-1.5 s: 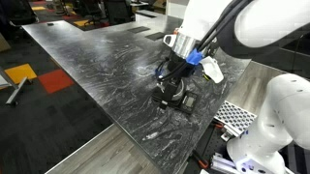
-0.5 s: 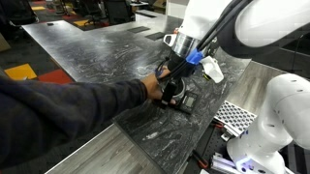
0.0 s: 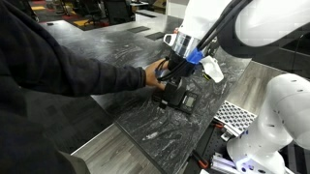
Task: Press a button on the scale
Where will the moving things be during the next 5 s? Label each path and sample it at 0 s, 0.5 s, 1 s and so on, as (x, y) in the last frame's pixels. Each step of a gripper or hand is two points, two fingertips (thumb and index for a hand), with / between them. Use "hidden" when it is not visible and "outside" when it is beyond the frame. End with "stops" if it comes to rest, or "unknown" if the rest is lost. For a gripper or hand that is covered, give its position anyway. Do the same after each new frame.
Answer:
black digital scale: (174, 100) (174, 100) (174, 100) (170, 87) (167, 81) stops
white mug with a utensil: (169, 77) (169, 80) (169, 83) (165, 73) (163, 67) stops
human hand: (166, 88)/(167, 59) (162, 95)/(164, 67) (158, 101)/(161, 75) (153, 87)/(159, 65) (125, 95)/(126, 82) outside outside outside outside outside outside

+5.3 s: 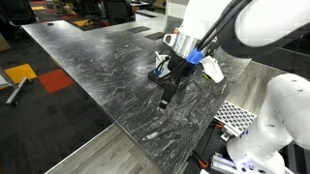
gripper: (168, 93)/(162, 106) (168, 93)/(162, 106) (168, 93)/(162, 106) (168, 93)/(162, 106) (168, 93)/(162, 106) (168, 93)/(162, 106) (172, 84)/(163, 95) (178, 78)/(168, 82) (179, 77)/(176, 78) (180, 80)/(180, 80) (178, 84)/(178, 84)

